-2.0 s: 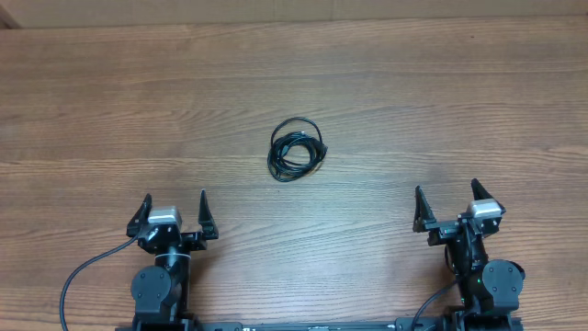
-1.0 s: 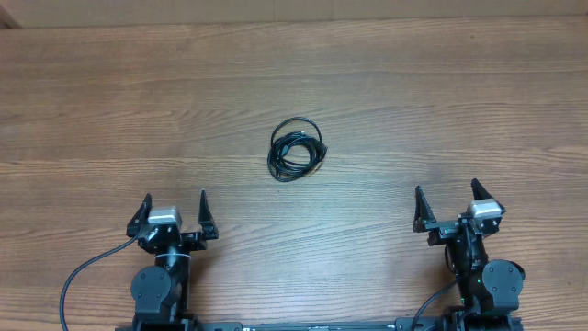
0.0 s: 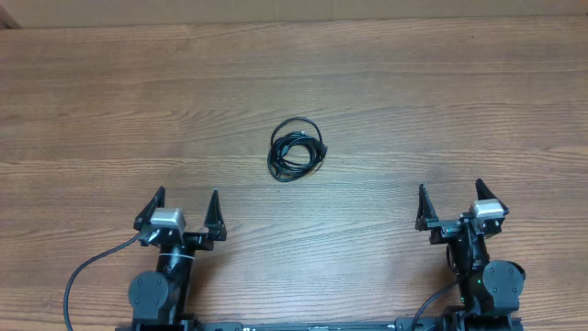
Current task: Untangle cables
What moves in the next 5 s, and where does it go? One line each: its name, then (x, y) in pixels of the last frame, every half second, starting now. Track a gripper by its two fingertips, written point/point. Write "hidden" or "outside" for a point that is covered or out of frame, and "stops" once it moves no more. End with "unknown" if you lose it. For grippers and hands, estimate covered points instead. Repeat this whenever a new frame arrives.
short black cable: (298, 144) (298, 144) (298, 144) (298, 144) (298, 144) (298, 144) (298, 144) (301, 150) (290, 137) (310, 124) (312, 126)
long coiled black cable: (297, 155) (297, 155) (297, 155) (297, 155) (297, 155) (297, 155) (297, 155) (297, 159) (283, 146) (303, 133) (306, 138)
robot's left gripper: (166, 187)/(215, 190) (144, 173)/(204, 185) (154, 123)/(212, 131) (217, 111)/(257, 111) (245, 130)/(287, 130) (254, 148)/(282, 142) (271, 161)/(292, 156) (279, 160)/(279, 160) (282, 127)/(282, 127) (309, 121)/(309, 121) (320, 121)/(320, 121)
robot's right gripper: (423, 185)/(474, 179) (410, 203)/(464, 172) (435, 168)/(496, 144) (382, 142)/(407, 135) (343, 154)/(377, 166) (331, 150)/(367, 161) (331, 147)/(367, 159) (332, 147)/(367, 159) (333, 145)/(370, 157) (326, 139)/(356, 146) (312, 151)/(338, 146)

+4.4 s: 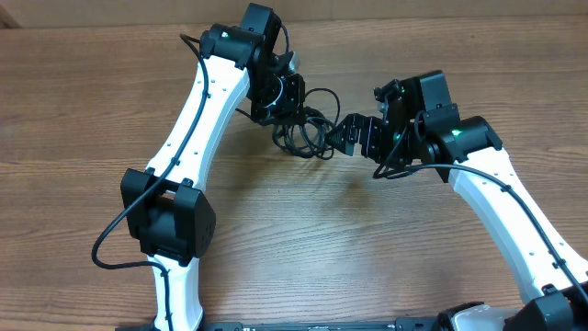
short black cable: (309, 124) (313, 124) (306, 135) (304, 158) (306, 124) (309, 137) (305, 135) (303, 134) (303, 133) (303, 131) (326, 123)
long coiled black cable: (302, 132) (308, 135) (298, 151) (290, 176) (296, 165) (302, 165) (302, 164) (302, 164) (302, 164) (302, 164) (320, 165)
robot's left gripper: (305, 120)/(305, 120) (317, 121)/(318, 121) (321, 120)/(322, 120) (283, 124)/(296, 118) (263, 128)/(301, 114) (258, 126)/(295, 115) (250, 124)/(290, 113) (232, 119)/(272, 107) (232, 119)/(272, 106) (233, 119)/(274, 107) (230, 122)/(275, 110)
robot's right gripper: (328, 140)/(362, 150) (313, 150)/(341, 145) (323, 148)/(323, 148) (315, 117)/(315, 117) (311, 80)/(311, 80) (329, 69)/(329, 69) (354, 89)/(379, 101) (328, 93)/(369, 99) (311, 110)/(341, 103) (319, 108)/(319, 108) (338, 16)/(338, 16)

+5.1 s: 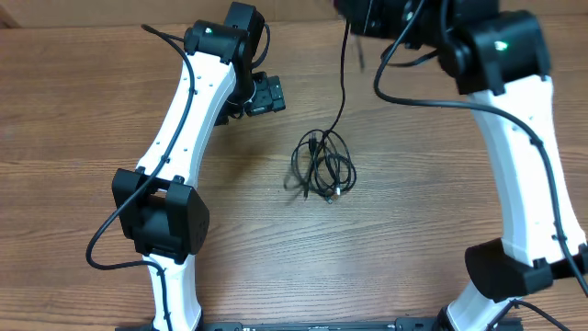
short black cable: (332, 121) (343, 121) (353, 121) (361, 125) (368, 129) (369, 125) (361, 110) (353, 94) (349, 84) (320, 79) (244, 93)
long coiled black cable: (324, 165) (333, 162) (341, 159) (344, 158) (347, 157) (347, 155) (343, 151) (339, 148) (337, 145) stops
robot's left gripper: (231, 122)/(275, 110) (231, 122)/(275, 110) (253, 117)/(296, 109) (323, 94)/(345, 103) (368, 73)/(397, 90) (399, 94)/(400, 94) (378, 77)/(378, 77) (381, 6)/(381, 6) outside outside outside
robot's right gripper: outside outside outside outside outside outside outside (478, 8)/(518, 56) (421, 48)/(464, 80) (364, 81)/(405, 102) (364, 83)/(405, 103)

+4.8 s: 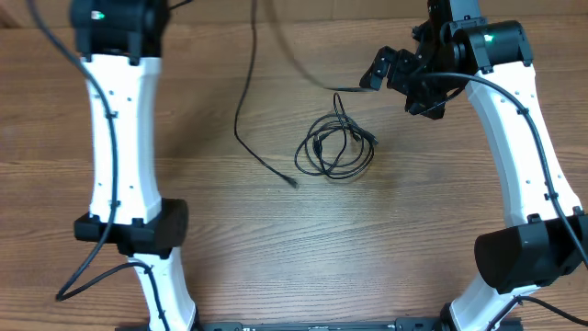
short black cable: (278, 81) (192, 112) (179, 124) (184, 131) (184, 131) (184, 131) (184, 131) (184, 131) (184, 131) (184, 130) (181, 116)
robot's left gripper: outside (103, 16)/(104, 15) (119, 93)/(132, 85) (125, 89)/(151, 75) (141, 129)/(169, 119) (131, 129)/(156, 122) (134, 124)/(154, 119) (140, 124)/(161, 119) (145, 129)/(161, 125) (153, 130)/(153, 130) (152, 92)/(152, 92)

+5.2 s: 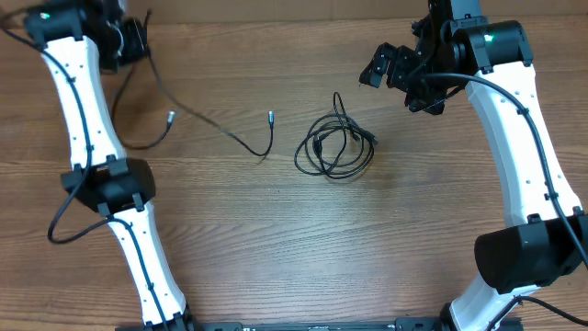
short black cable: (178, 107) (203, 81) (206, 84) (208, 86) (208, 86) (208, 86) (206, 81) (205, 73) (206, 34) (224, 27) (204, 28)
robot's left gripper: (151, 49)/(152, 49) outside (165, 23)/(172, 16) (159, 76)/(198, 58) (186, 100)/(215, 85) (191, 105)/(210, 96) (205, 92)/(206, 92) (188, 31)/(188, 31) outside outside outside

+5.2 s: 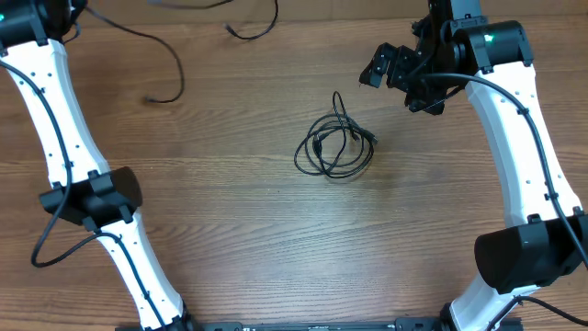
short black cable: (179, 32) (112, 55) (79, 81) (78, 90) (79, 91) (81, 92) (95, 65) (79, 62) stops
robot's left gripper: outside outside outside (10, 115)/(34, 81) (50, 141)/(69, 121) (71, 128)/(71, 128) (87, 45)/(87, 45) (161, 20)/(161, 19) (136, 45)/(136, 37) (87, 71)/(102, 57) (66, 76)/(85, 67)

